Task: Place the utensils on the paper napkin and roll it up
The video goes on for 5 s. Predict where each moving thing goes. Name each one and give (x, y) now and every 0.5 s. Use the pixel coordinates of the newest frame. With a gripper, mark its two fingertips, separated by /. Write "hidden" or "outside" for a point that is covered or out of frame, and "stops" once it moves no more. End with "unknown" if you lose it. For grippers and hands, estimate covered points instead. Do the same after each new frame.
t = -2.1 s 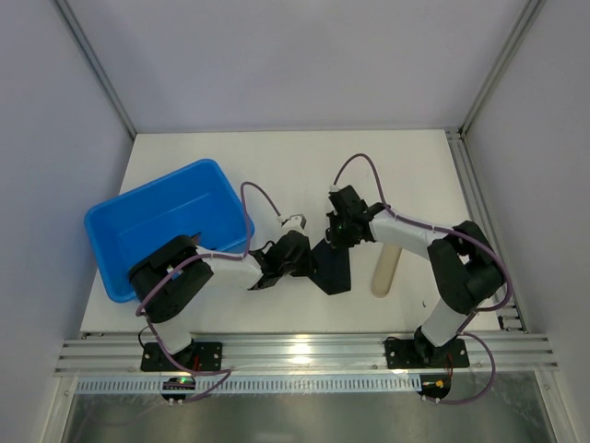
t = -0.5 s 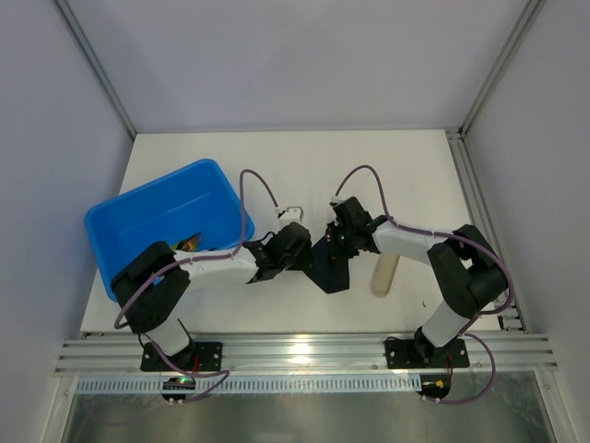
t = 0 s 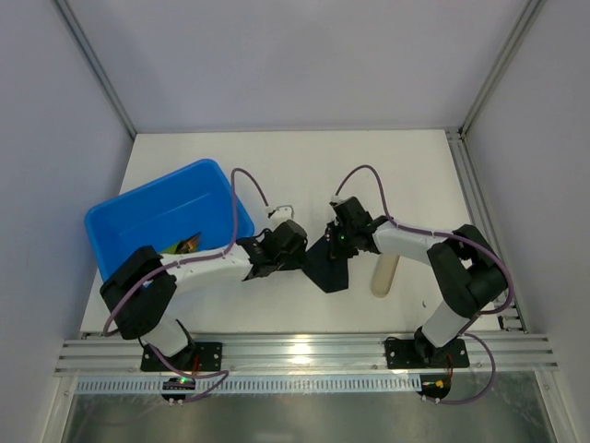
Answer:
robot's left gripper: (288, 260)/(304, 259) (292, 263)/(304, 261) (299, 261)/(299, 261) (314, 249)/(314, 249) (326, 254)/(326, 254) (326, 255)/(326, 255) (326, 255)/(326, 255) (334, 254)/(334, 254) (342, 254)/(342, 254) (346, 258)/(346, 258) (347, 259)/(347, 259)
robot's right gripper: (328, 258)/(328, 258) (328, 258)/(328, 258) (327, 257)/(327, 257) (324, 257)/(324, 257) (322, 257)/(322, 257) (327, 260)/(327, 260) (336, 255)/(336, 255) (352, 260)/(352, 260) (343, 262)/(343, 262) (344, 263)/(344, 263) (349, 267)/(350, 267)

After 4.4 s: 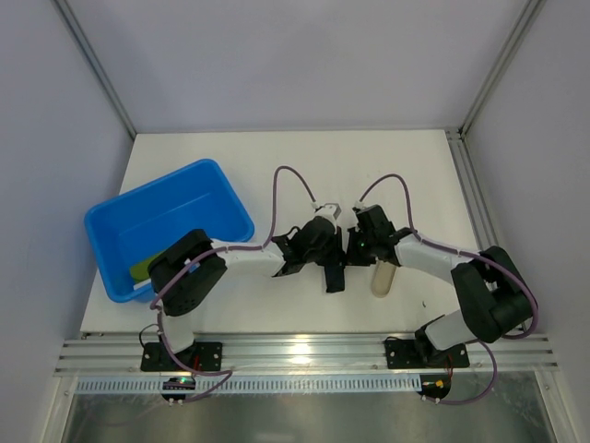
robot's right gripper: (344, 263)/(344, 263) (349, 267)/(350, 267) (342, 270)/(349, 271) (341, 269)/(348, 270) (340, 266)/(346, 268) (341, 265)/(348, 266) (340, 264)/(347, 265) (344, 262)/(351, 264) (358, 252)/(359, 252) (351, 252)/(352, 252) (346, 247)/(356, 250)

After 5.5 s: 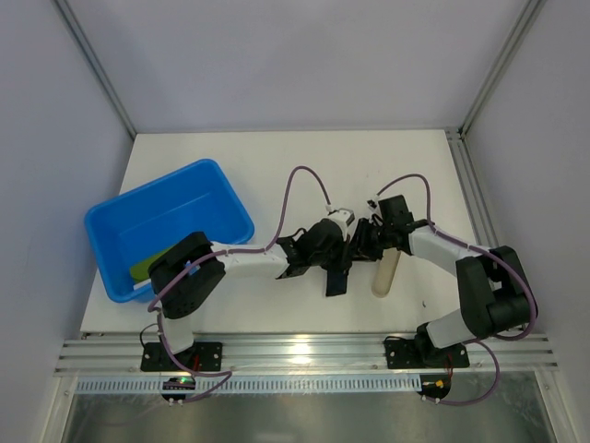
robot's left gripper: (351, 265)/(351, 265) (349, 263)/(352, 264) (337, 243)/(337, 243) (345, 251)/(345, 251) (347, 253)/(347, 253) (346, 258)/(346, 258) stops
robot's right gripper: (343, 256)/(348, 258) (346, 259)/(346, 259) (347, 261)/(347, 261) (349, 262)/(349, 262) (349, 262)/(349, 262) (349, 263)/(349, 263) (353, 260)/(353, 260) (355, 259)/(355, 259) (349, 260)/(354, 261) (351, 266)/(356, 267) (354, 270)/(354, 270)

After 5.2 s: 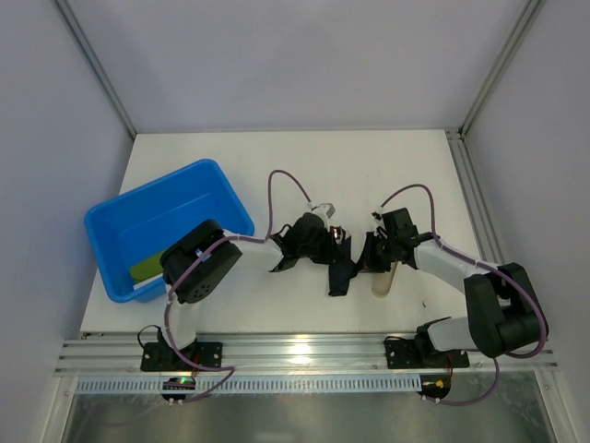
robot's left gripper: (342, 257)/(342, 257) (335, 252)/(335, 252) (348, 278)/(348, 278) (346, 280)/(346, 280) (341, 284)/(341, 284) (339, 275)/(339, 275) (330, 285)/(330, 285) (337, 284)/(337, 284) (343, 284)/(343, 284) (342, 266)/(342, 266) (346, 275)/(346, 275)

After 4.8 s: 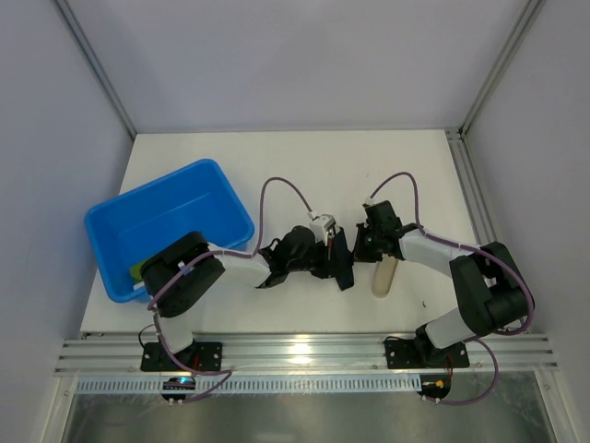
black paper napkin: (342, 259) (341, 260) (337, 263) (330, 267) stops
robot's left gripper: (346, 270)/(346, 270) (349, 283)/(349, 283) (344, 287)/(344, 287) (330, 293)/(330, 293) (324, 263)/(324, 263) (333, 259)/(334, 260) stops
robot's right gripper: (351, 260)/(351, 260) (351, 260)/(351, 260) (347, 263)/(347, 263) (341, 271)/(341, 271) (340, 272)/(340, 272) (340, 272)/(340, 272) (342, 272)/(342, 272) (348, 270)/(348, 270) (348, 267)/(350, 267) (353, 266)/(355, 266) (325, 280)/(325, 280)

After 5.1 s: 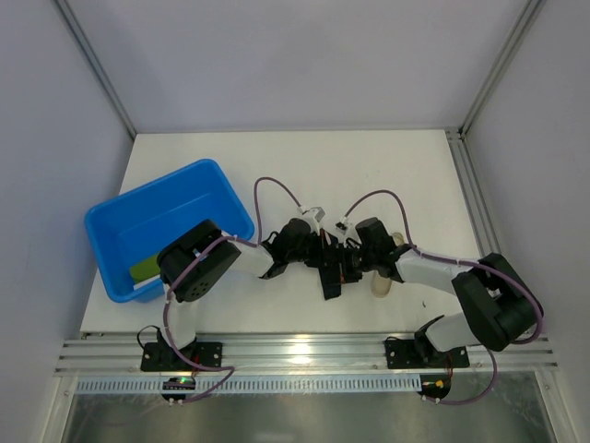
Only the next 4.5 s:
robot's left gripper: (337, 260)/(337, 260) (337, 260)/(337, 260) (337, 260)/(337, 260) (337, 260)/(337, 260) (337, 260)/(337, 260) (337, 260)/(337, 260) (338, 260)/(338, 260) (335, 259)/(335, 259) (319, 249)/(327, 250) (289, 267)/(308, 268)
robot's right gripper: (323, 283)/(323, 283) (325, 293)/(325, 293) (330, 300)/(330, 300) (342, 284)/(352, 285) (338, 280)/(350, 282) (337, 276)/(345, 278) (336, 274)/(339, 275) (336, 274)/(336, 274) stops

